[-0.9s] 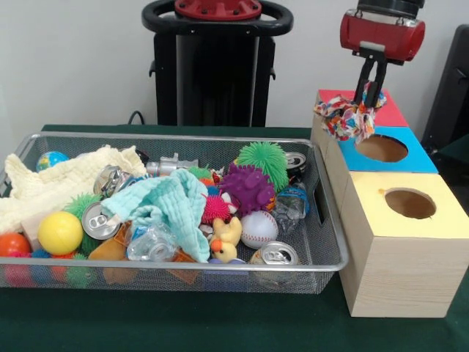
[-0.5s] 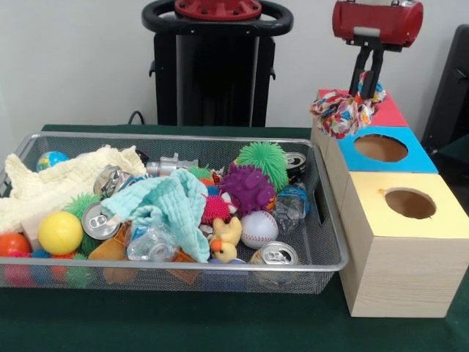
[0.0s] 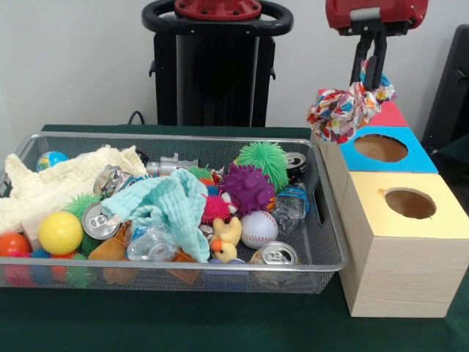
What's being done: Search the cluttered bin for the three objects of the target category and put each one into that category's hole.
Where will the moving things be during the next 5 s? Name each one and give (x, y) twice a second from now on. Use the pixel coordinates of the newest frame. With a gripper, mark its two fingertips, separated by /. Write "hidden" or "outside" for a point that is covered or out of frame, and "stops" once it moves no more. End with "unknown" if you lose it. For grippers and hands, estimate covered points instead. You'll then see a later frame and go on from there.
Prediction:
multicolored knotted cloth toy: (347, 109) (375, 112) (408, 115) (422, 123) (418, 139) (404, 148) (396, 157) (401, 159) (398, 172) (386, 189) (371, 210)
gripper: (359, 87)/(359, 87) (394, 88)/(394, 88) (426, 90)/(426, 90) (437, 97)/(437, 97) (430, 116)/(430, 116) (413, 127)/(413, 127) (407, 135)/(407, 135) (413, 137)/(413, 137) (412, 151)/(412, 151) (396, 170)/(396, 170) (373, 198)/(373, 198)

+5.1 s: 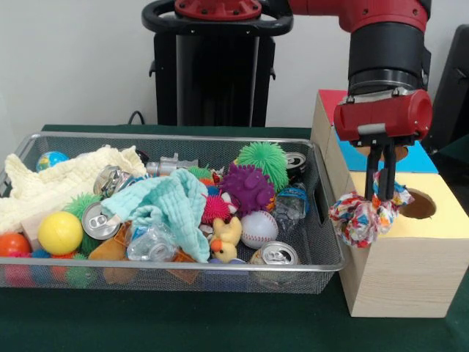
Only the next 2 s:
multicolored knotted cloth toy: (368, 214) (373, 215) (380, 210) (396, 188) (406, 186)
gripper: (372, 200)/(372, 200) (376, 206)/(376, 206) (386, 197)/(386, 197) (408, 166)/(408, 166) (423, 163)/(423, 163)

